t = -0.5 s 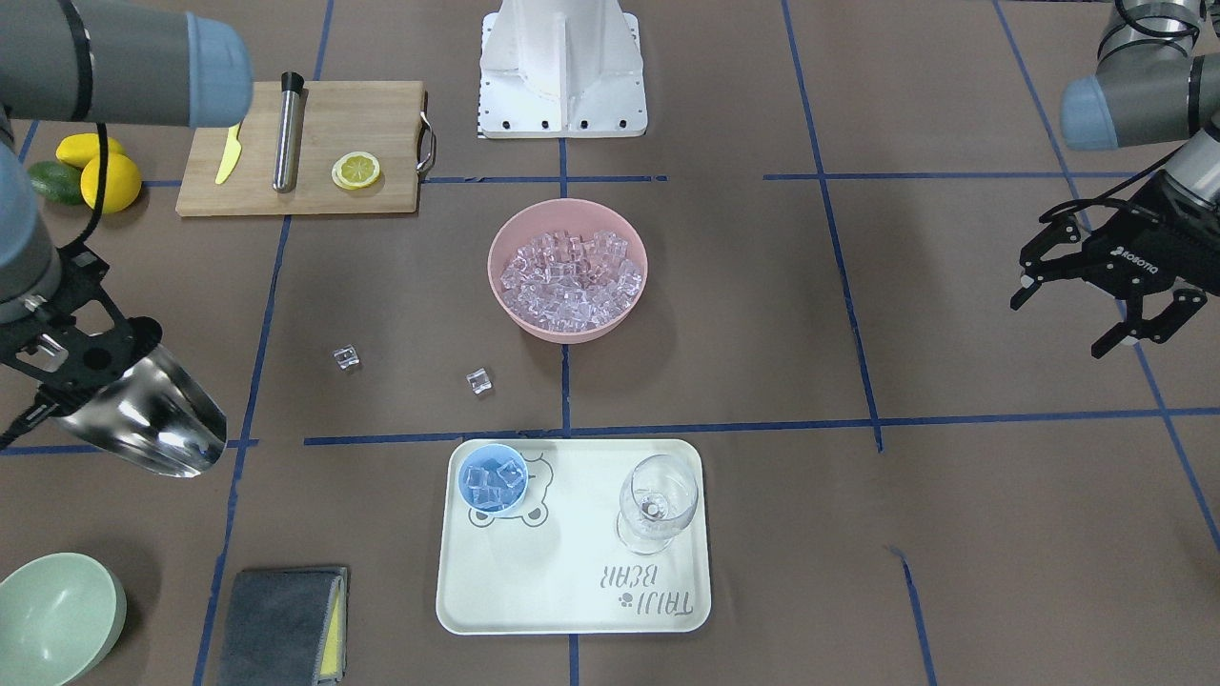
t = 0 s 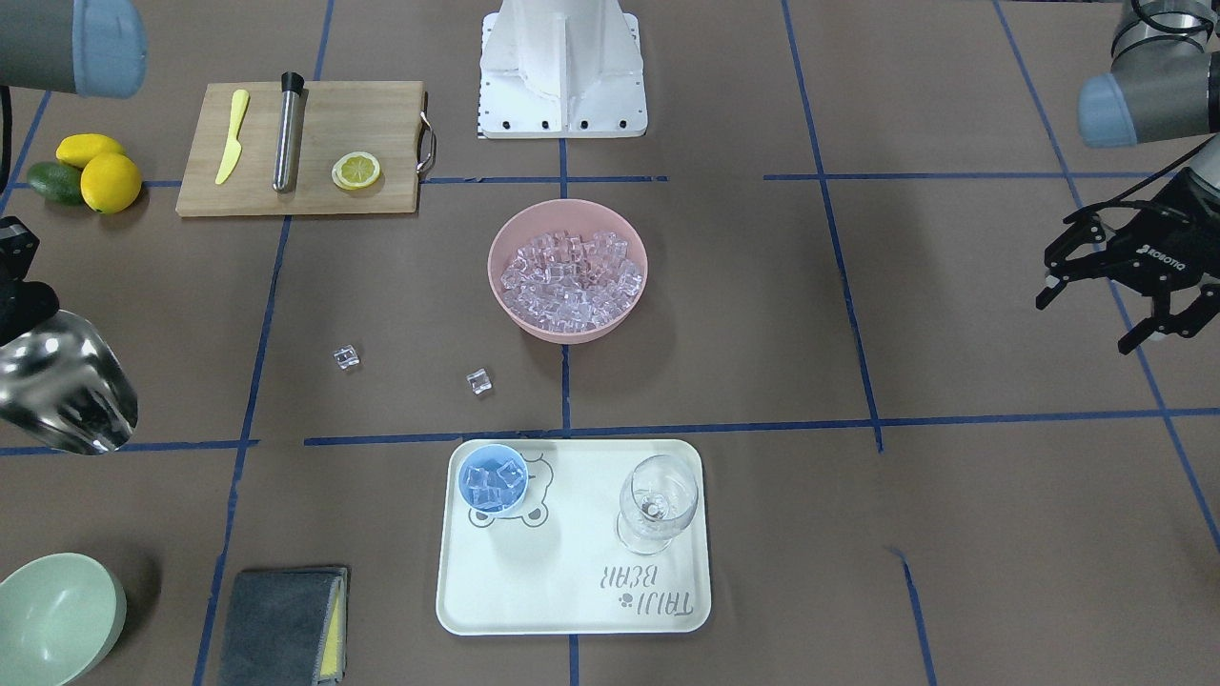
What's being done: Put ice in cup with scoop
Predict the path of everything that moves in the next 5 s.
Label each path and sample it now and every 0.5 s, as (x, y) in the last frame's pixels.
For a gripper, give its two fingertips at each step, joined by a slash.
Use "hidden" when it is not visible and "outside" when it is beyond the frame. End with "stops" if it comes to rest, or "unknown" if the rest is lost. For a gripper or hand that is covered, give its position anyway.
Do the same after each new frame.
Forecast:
metal ice scoop: (55, 379) (37, 365) (18, 350) (30, 338) (68, 328) (103, 323) (137, 322) (148, 324) stops
robot's left gripper: (1117, 349)/(1040, 308) (1160, 336)/(1083, 303) outside/(1160, 294) outside/(1189, 290) outside/(1193, 302) outside/(1195, 305) outside/(1214, 313) outside/(1217, 315) outside/(1217, 315) outside/(1217, 314) outside/(1214, 304)
robot's right gripper: (2, 304)/outside (14, 285)/outside (39, 281)/(17, 286) (65, 273)/(45, 275) (108, 258)/(90, 260) (156, 242)/(140, 244) (172, 247)/(157, 249) (177, 257)/(162, 259) (188, 257)/(156, 262) (149, 250)/(79, 261) (12, 255)/outside

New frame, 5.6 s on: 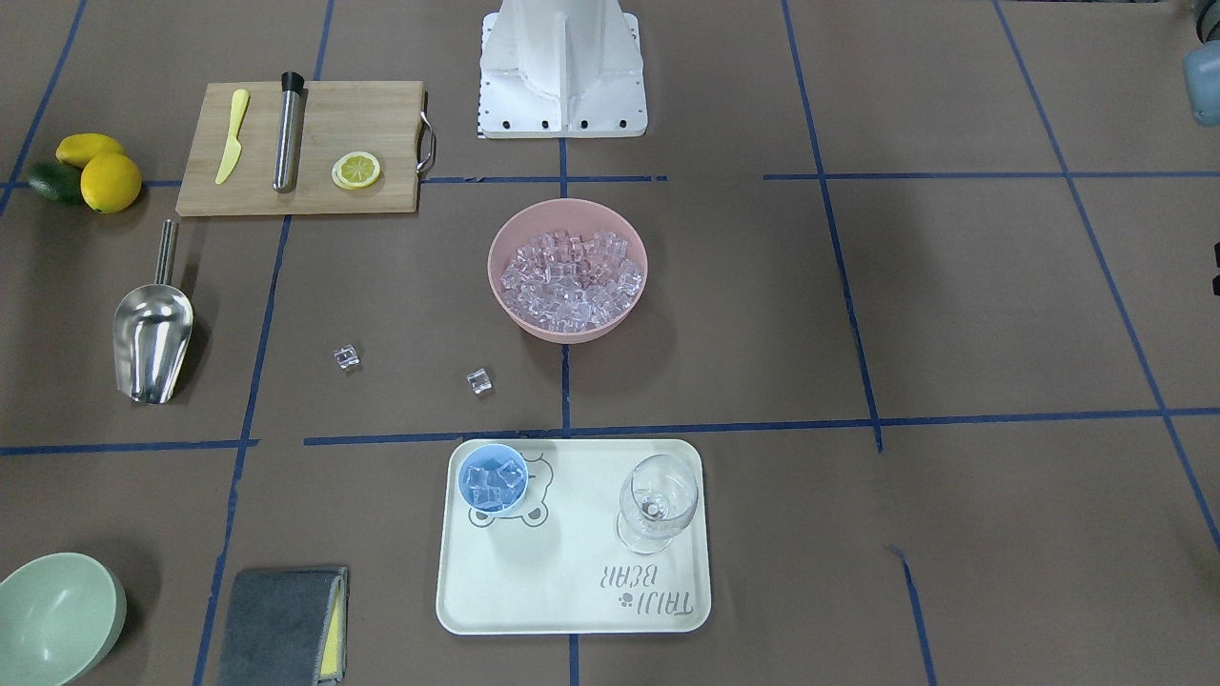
robot's left gripper: outside/(1218, 291) outside outside outside outside outside outside outside stops

